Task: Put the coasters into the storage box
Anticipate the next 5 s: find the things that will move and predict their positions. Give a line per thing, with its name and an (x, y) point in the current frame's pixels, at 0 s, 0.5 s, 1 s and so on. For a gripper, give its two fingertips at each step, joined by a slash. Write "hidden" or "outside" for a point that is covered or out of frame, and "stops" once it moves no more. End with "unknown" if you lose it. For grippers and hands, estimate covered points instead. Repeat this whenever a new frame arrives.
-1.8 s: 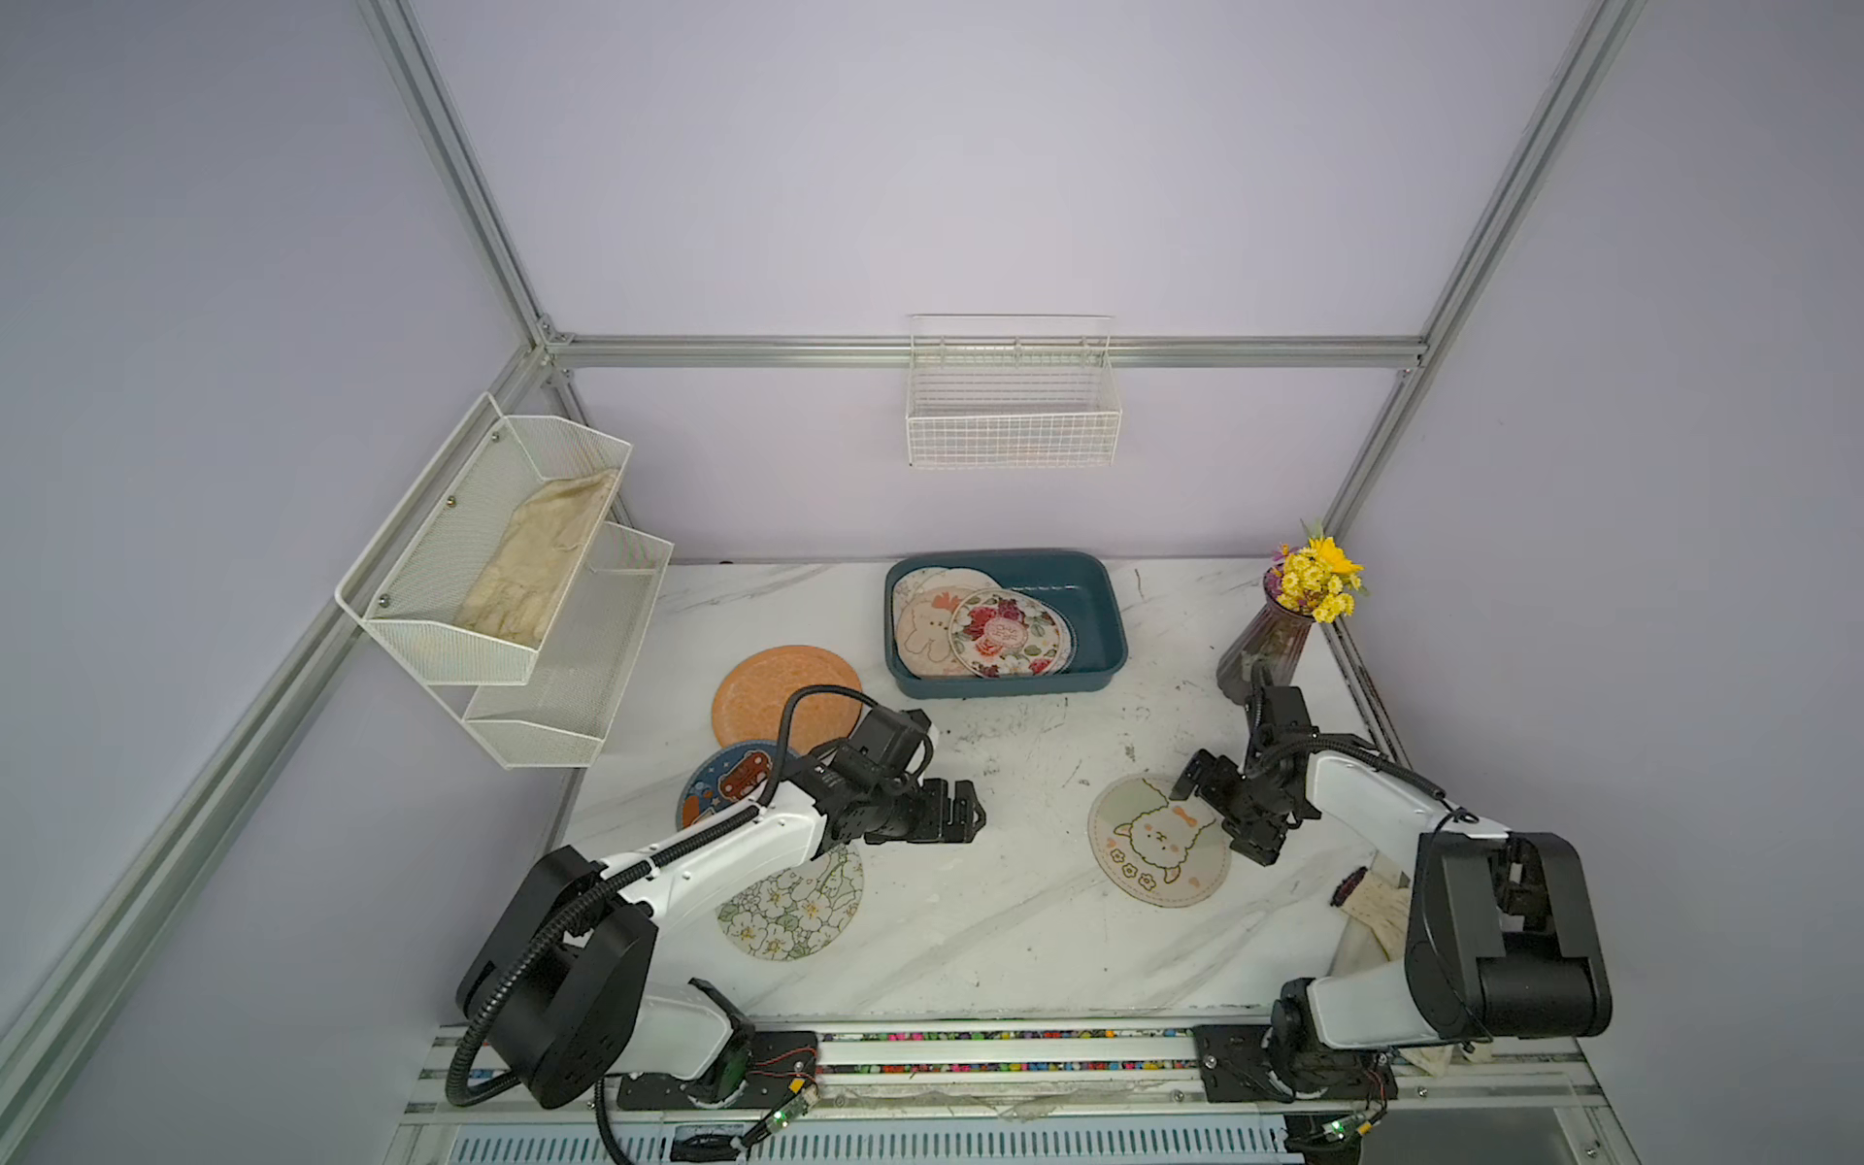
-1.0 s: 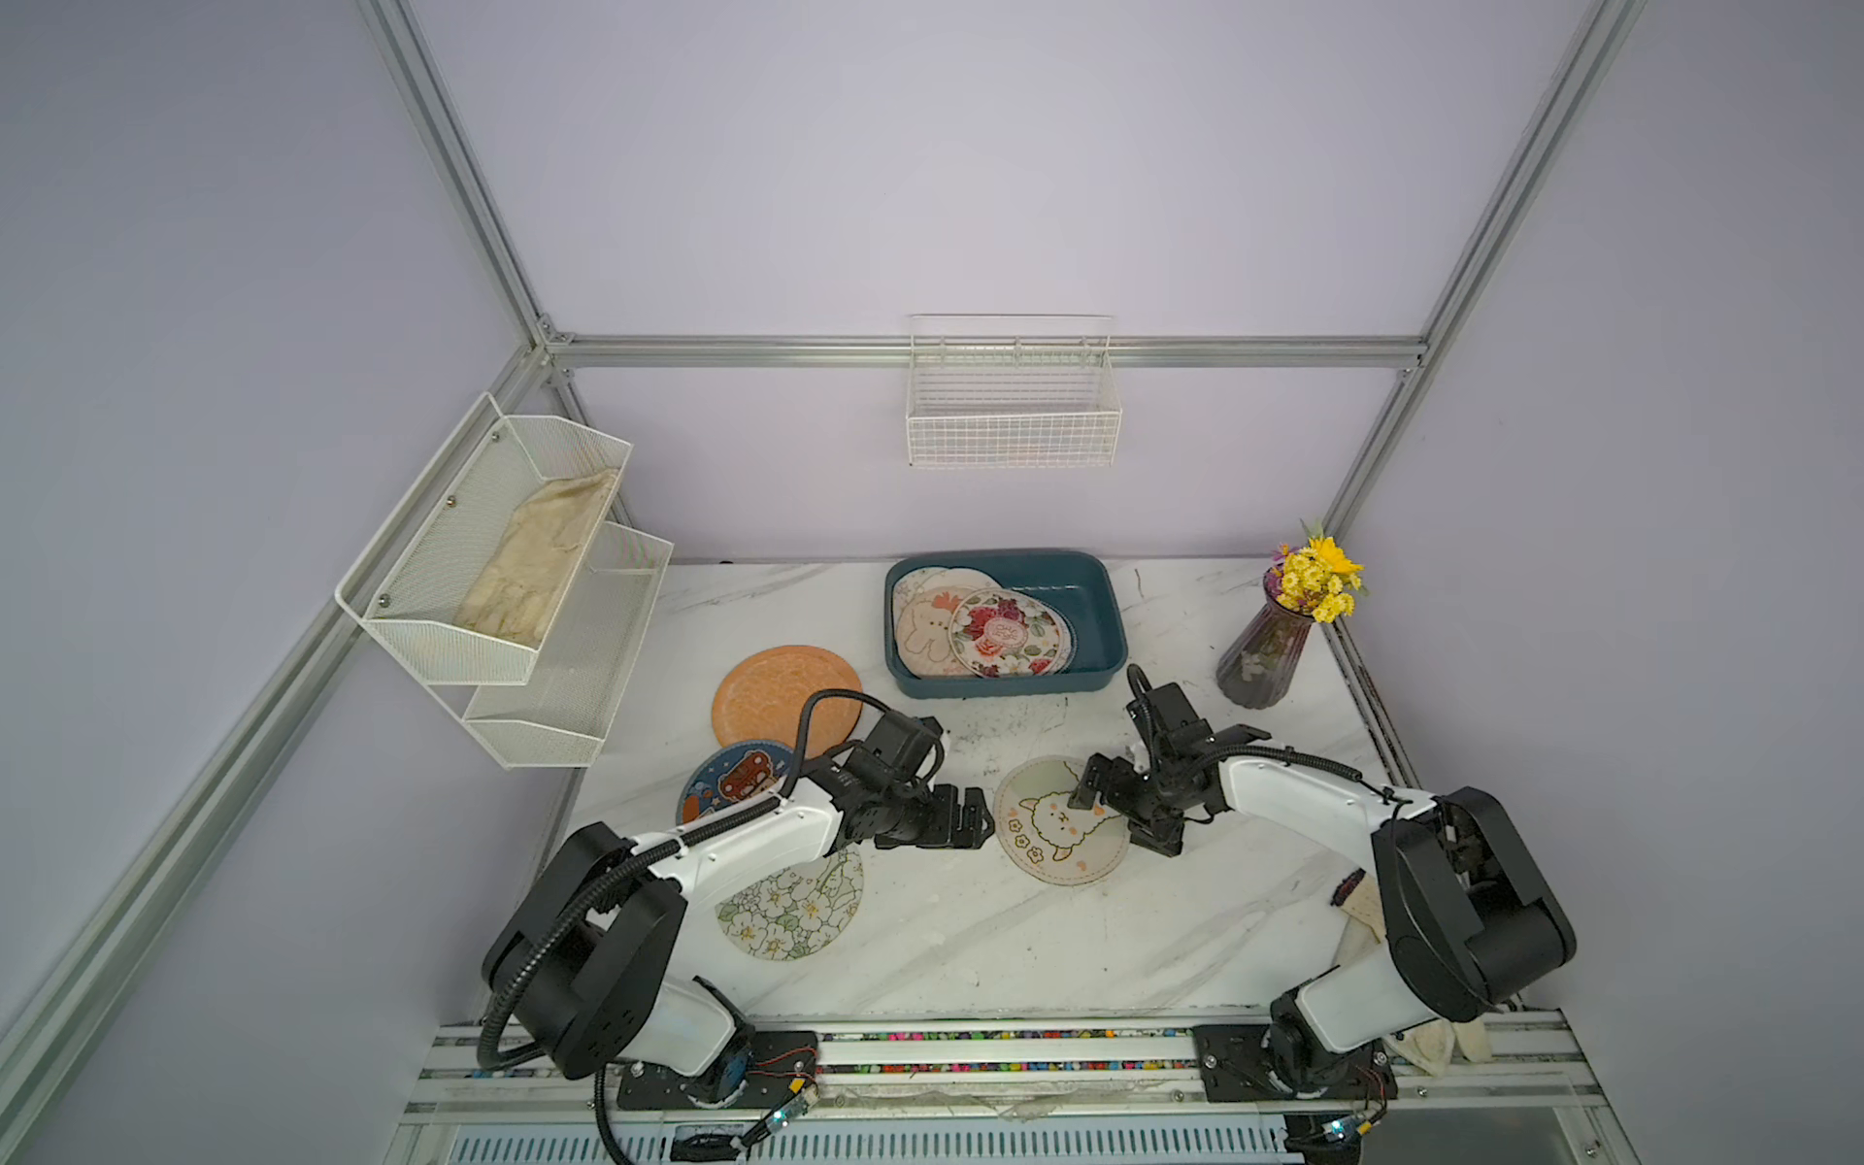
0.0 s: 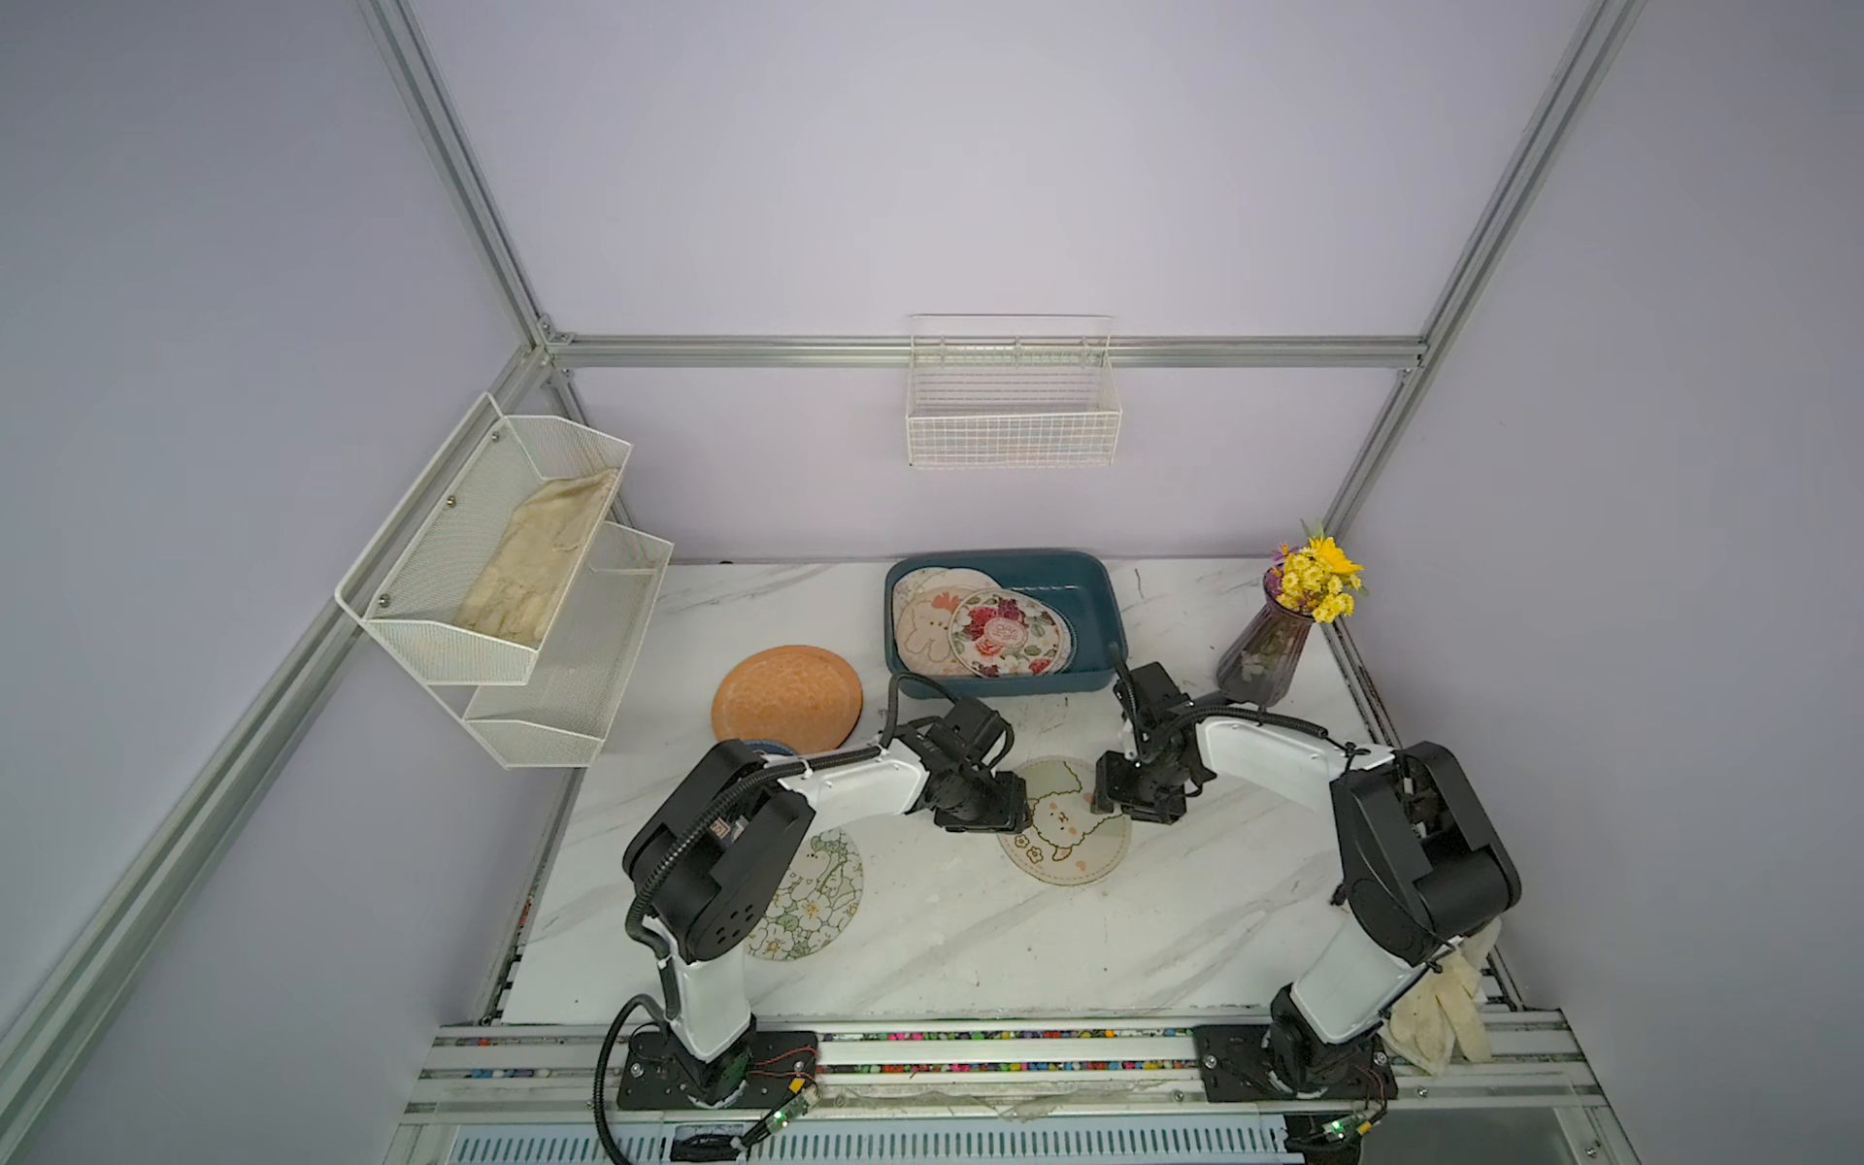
cream cartoon animal coaster: (1063, 818) (1063, 818) (1060, 820) (1057, 804) (1046, 715) (987, 607) (969, 618) (985, 625) (1001, 631) stops
robot's left gripper: (993, 821)/(1031, 822) (994, 822)/(1032, 823) (994, 823)/(1032, 823) (983, 806)/(1036, 804) (933, 776)/(997, 767) (902, 790)/(967, 777) (875, 808)/(942, 790) (862, 814)/(930, 793) (849, 821)/(918, 798) (811, 841)/(884, 812) (747, 876)/(817, 832)
robot's right gripper: (1092, 809)/(1131, 817) (1094, 809)/(1126, 816) (1091, 809)/(1107, 813) (1089, 798)/(1092, 798) (1046, 665)/(1048, 666) (982, 578)/(984, 579) (977, 604)/(979, 605) (1036, 618)/(1038, 619) (1033, 628)/(1071, 638) (1038, 627)/(1088, 638) (1014, 673)/(1066, 682)

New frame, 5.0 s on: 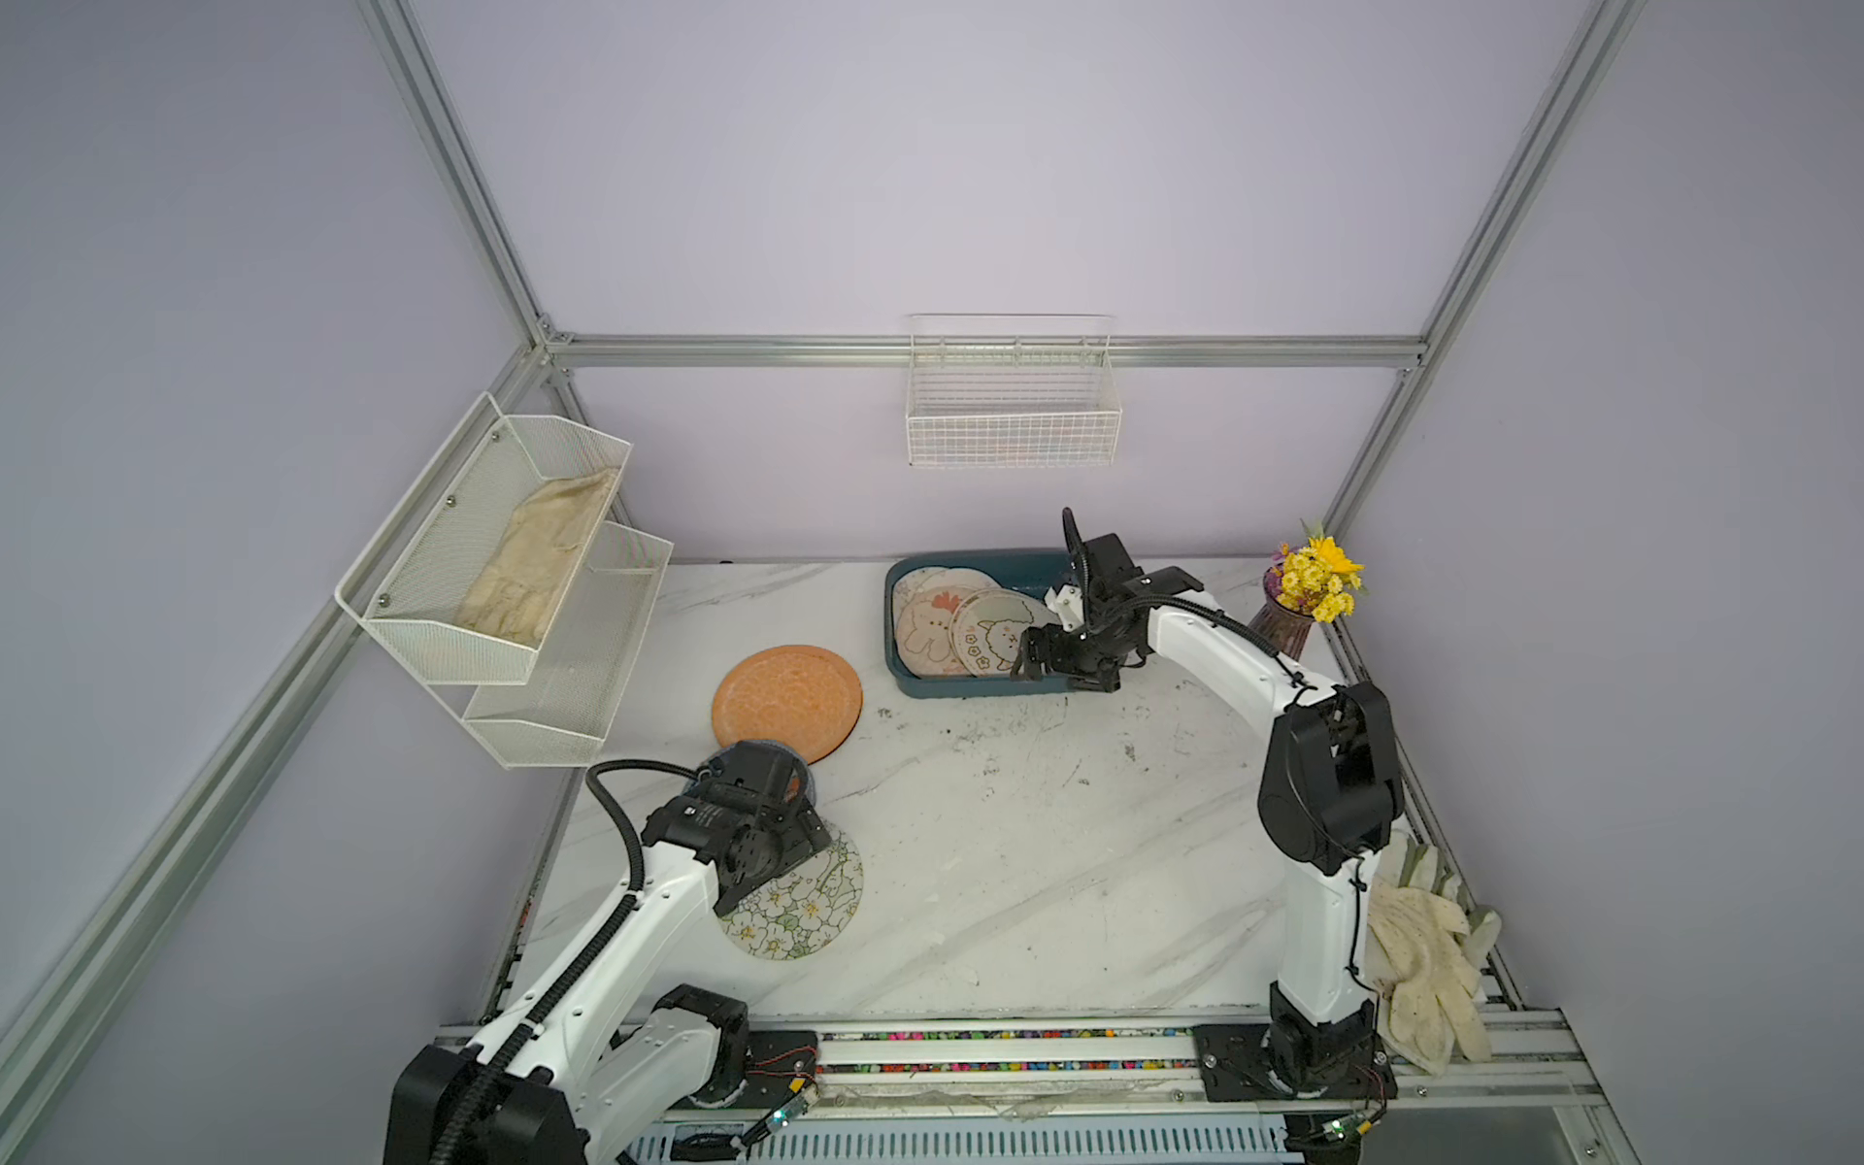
green floral coaster: (789, 888) (789, 888) (791, 888) (807, 888) (830, 890) (843, 894) (852, 892) (886, 882) (914, 874) (929, 871) (929, 871)
robot's left gripper: (742, 881)/(811, 835) (700, 903)/(758, 844) (715, 877)/(773, 824) (749, 873)/(809, 827) (788, 879)/(853, 842) (767, 913)/(834, 871) (788, 913)/(858, 878) (826, 901)/(898, 875) (870, 889)/(942, 874) stops
robot's right gripper: (1013, 676)/(1065, 684) (1007, 690)/(1061, 698) (1005, 684)/(1061, 691) (1005, 684)/(1061, 691) (1004, 691)/(1061, 699) (996, 710)/(1053, 716) (974, 738)/(1032, 741) (964, 758)/(1022, 761) (953, 785)/(1012, 786) (958, 839)/(1000, 834) (957, 842)/(995, 835)

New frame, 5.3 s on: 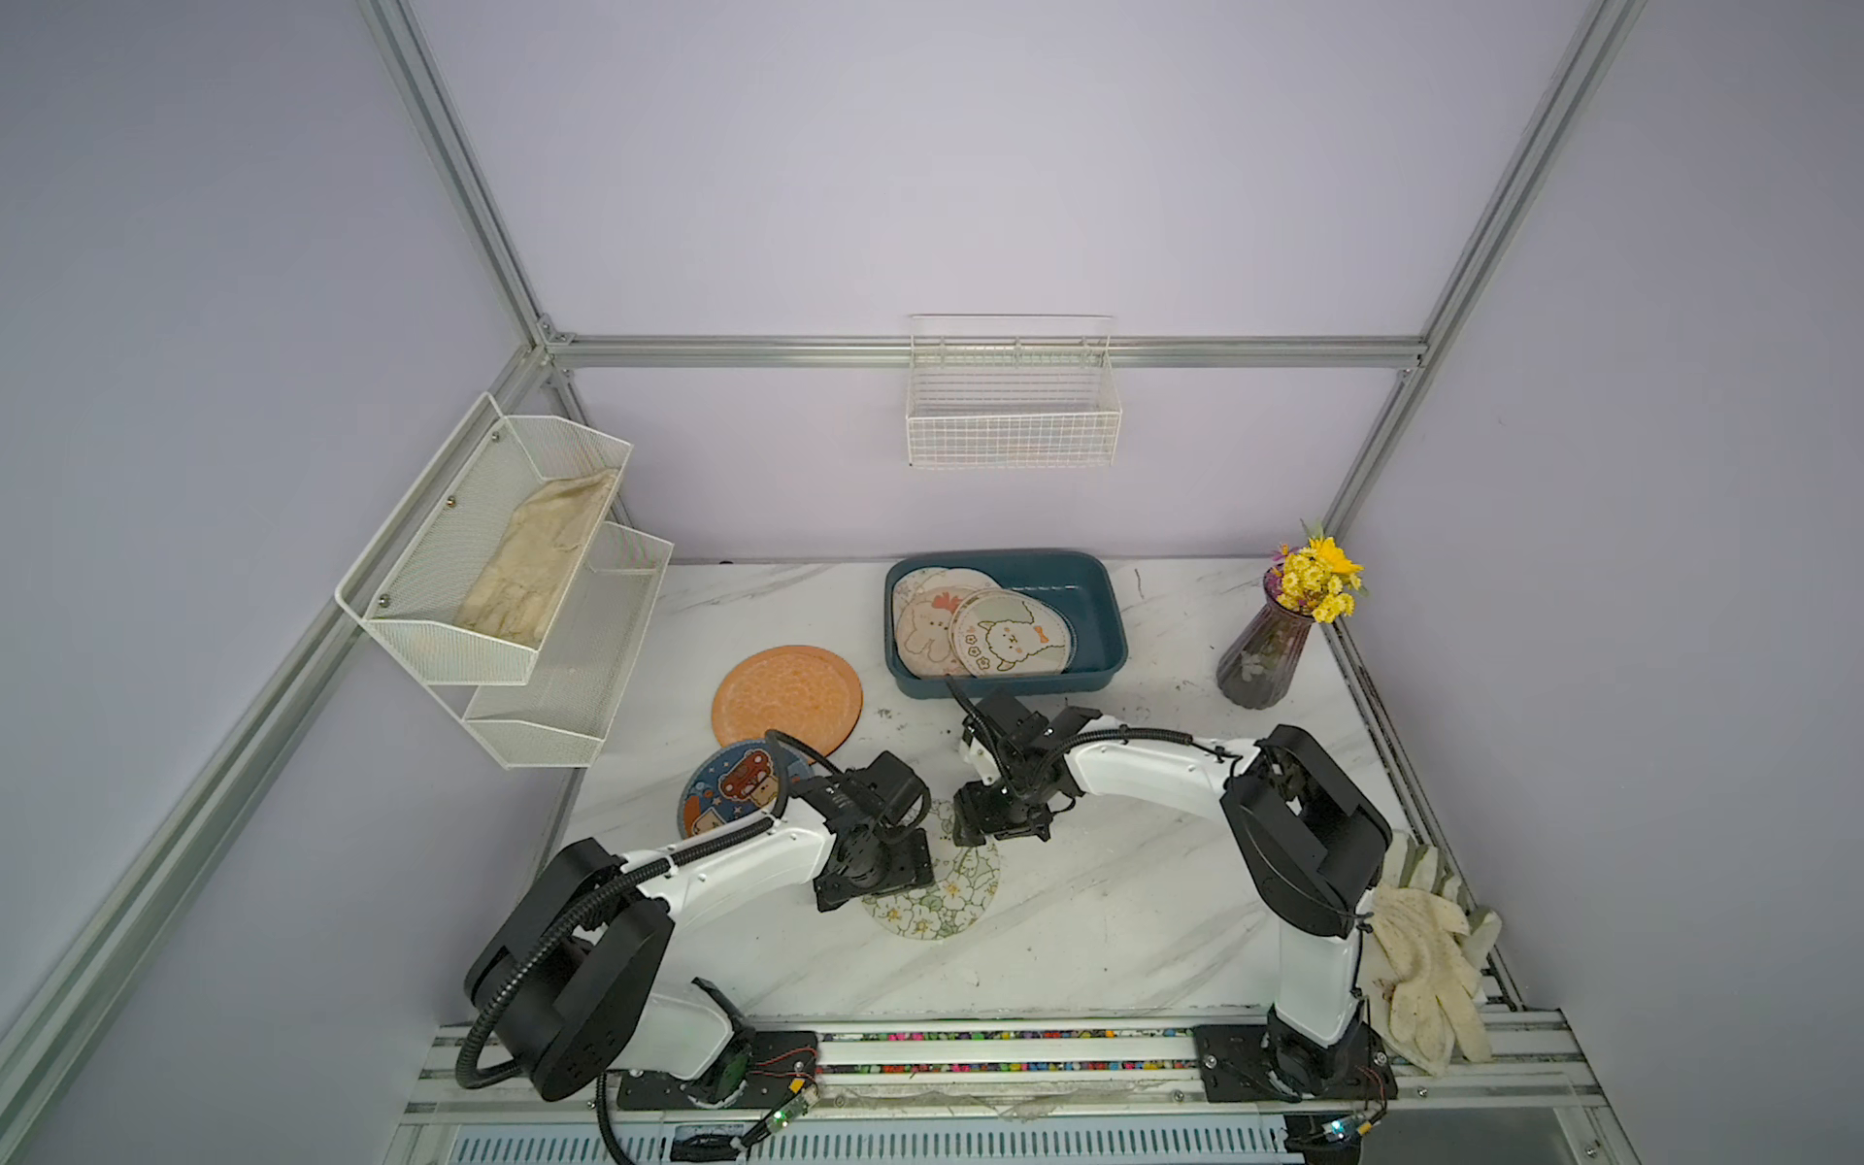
green floral coaster: (929, 871) (927, 871) (930, 871) (932, 867) (952, 784) (989, 657) (1009, 616) (997, 615) (987, 627) stops
robot's left gripper: (852, 893)/(921, 875) (864, 884)/(927, 866) (877, 880)/(914, 869) (891, 876)/(893, 875) (934, 755)/(936, 755) (991, 630)/(992, 629) (1027, 592)/(1028, 592) (950, 612)/(985, 605) (910, 614)/(973, 605) (834, 691)/(900, 674) (722, 780)/(785, 744)
robot's right gripper: (955, 842)/(993, 835) (957, 842)/(986, 837) (955, 842)/(982, 837) (953, 840)/(992, 835) (989, 826)/(1041, 829) (1011, 812)/(1065, 821) (1026, 802)/(1080, 816) (1026, 804)/(1079, 819) (1025, 805)/(1079, 819) (1020, 797)/(1074, 810) (1011, 786)/(1064, 798)

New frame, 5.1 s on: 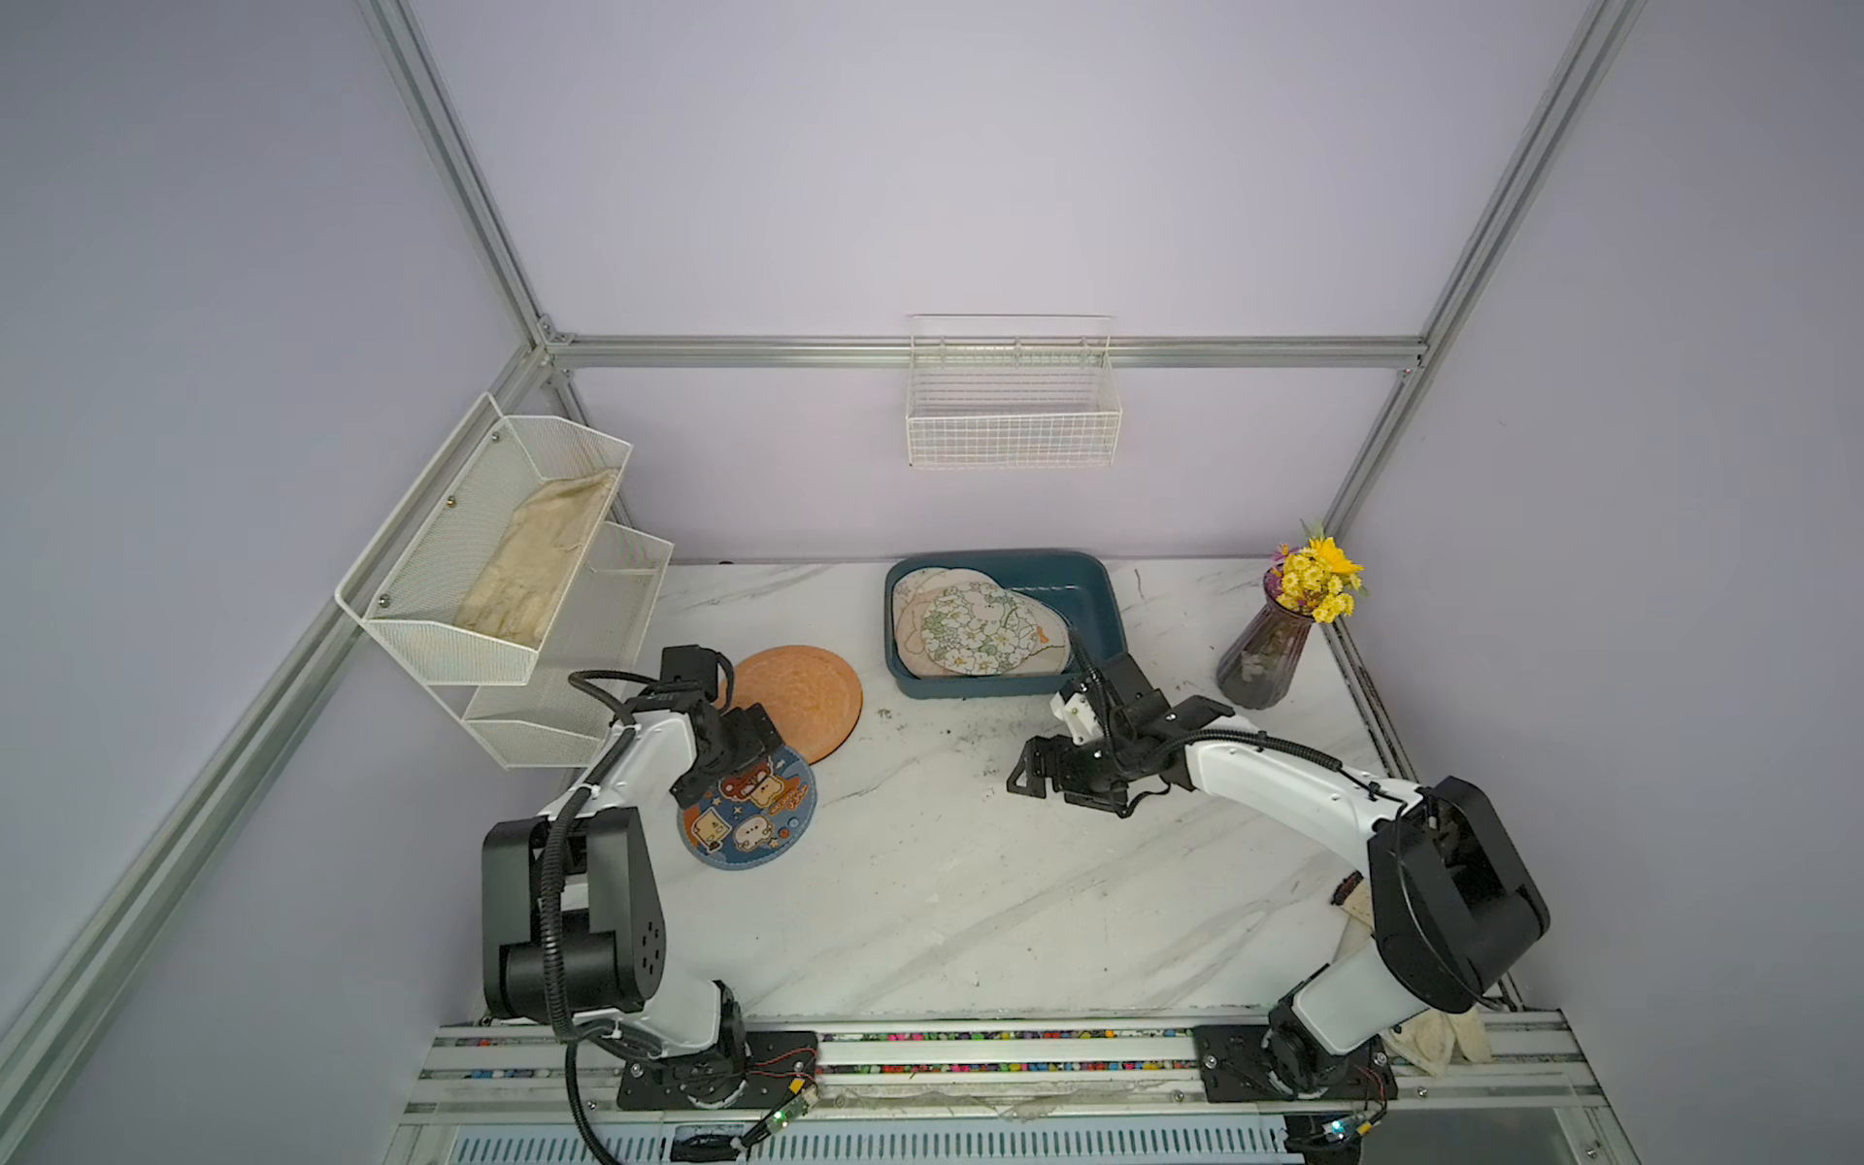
blue cartoon coaster: (746, 804) (746, 804) (746, 804) (750, 808) (774, 826) (797, 844) (815, 859) (817, 859) (831, 856) (877, 843) (908, 836)
robot's left gripper: (707, 783)/(770, 743) (688, 774)/(740, 742) (693, 766)/(740, 739) (699, 762)/(746, 736) (720, 778)/(767, 754) (777, 802)/(827, 779) (748, 827)/(815, 795) (740, 879)/(807, 840) (760, 871)/(827, 836) (819, 861)/(886, 837) (850, 857)/(919, 838)
robot's right gripper: (1008, 786)/(1062, 798) (1006, 788)/(1060, 798) (1005, 788)/(1060, 799) (1005, 788)/(1060, 799) (1005, 788)/(1060, 799) (1008, 789)/(1063, 799) (1004, 794)/(1060, 803) (1003, 795)/(1059, 803) (998, 795)/(1054, 803) (980, 802)/(1037, 806) (953, 819)/(1005, 818)

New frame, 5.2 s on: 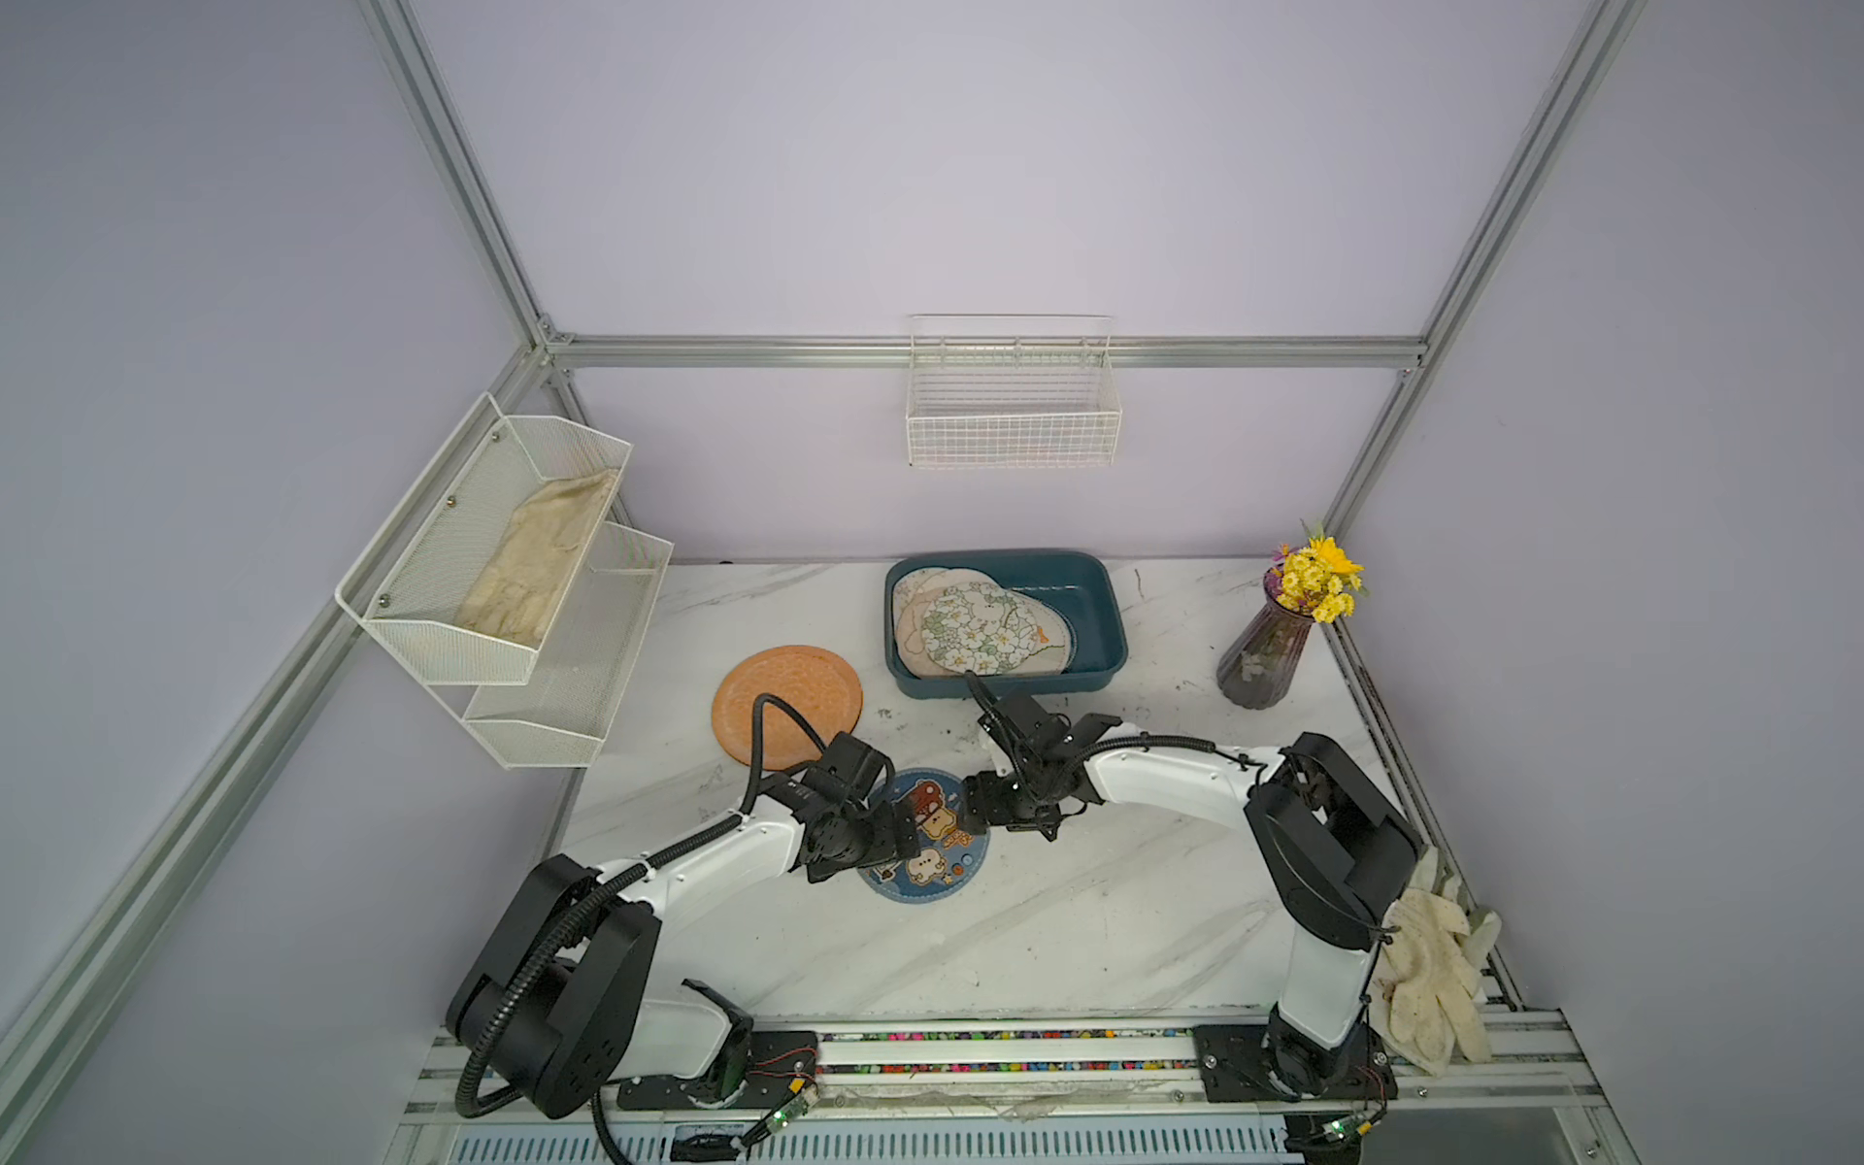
blue cartoon coaster: (920, 833) (920, 833) (920, 832) (922, 825) (937, 763) (948, 654) (971, 616) (1002, 620) stops
robot's left gripper: (849, 861)/(915, 843) (855, 858)/(915, 842) (857, 857)/(916, 841) (857, 854)/(922, 836) (833, 862)/(902, 839) (826, 861)/(895, 835) (824, 860)/(892, 834) (822, 859)/(891, 833) (815, 802)/(883, 775) (794, 706)/(844, 687) (761, 658)/(792, 649)
robot's right gripper: (958, 824)/(1006, 822) (952, 819)/(992, 817) (946, 818)/(979, 815) (961, 820)/(963, 820) (943, 751)/(945, 751) (957, 624)/(959, 625) (971, 604)/(972, 605) (1026, 605)/(1044, 608) (1038, 634)/(1073, 638) (1030, 662)/(1068, 669) (1022, 694)/(1060, 702)

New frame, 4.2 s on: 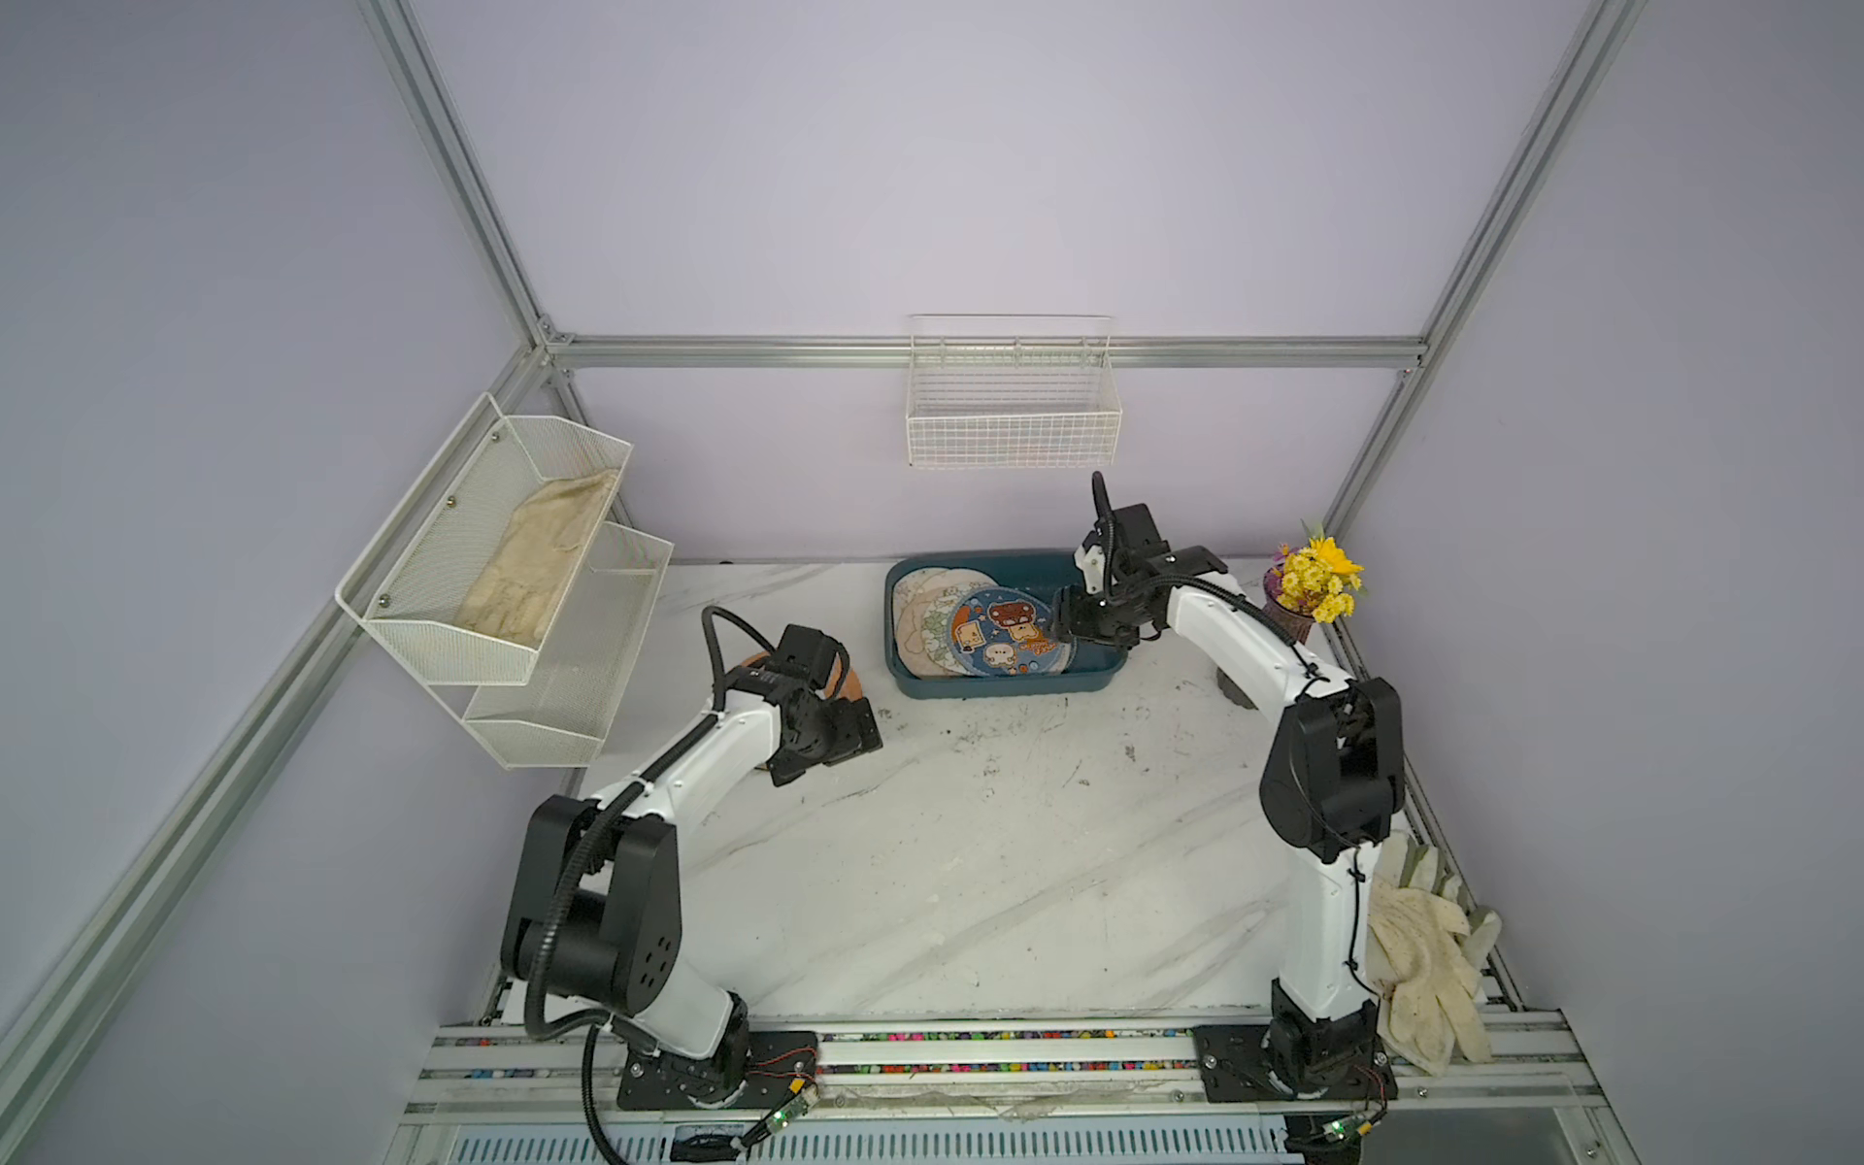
orange round coaster: (786, 705) (786, 705) (786, 705) (786, 705) (793, 722) (833, 778) (885, 833) (885, 833) (920, 830) (959, 828) (982, 827)
robot's left gripper: (808, 765)/(872, 740) (782, 679)/(822, 665) (757, 660)/(788, 651) (754, 642)/(785, 634) (763, 650)/(795, 640) (783, 720)/(817, 708) (825, 775)/(875, 759) (794, 831)/(861, 808) (840, 837)/(907, 820) (899, 822)/(964, 813) (901, 823)/(966, 814)
robot's right gripper: (1042, 631)/(1079, 638) (1025, 686)/(1063, 693) (1018, 698)/(1056, 706) (1014, 694)/(1051, 703) (1006, 687)/(1042, 696) (1004, 693)/(1040, 701) (994, 713)/(1031, 719) (996, 729)/(1033, 735) (1002, 751)/(1041, 757) (1026, 795)/(1071, 800) (1024, 807)/(1070, 812)

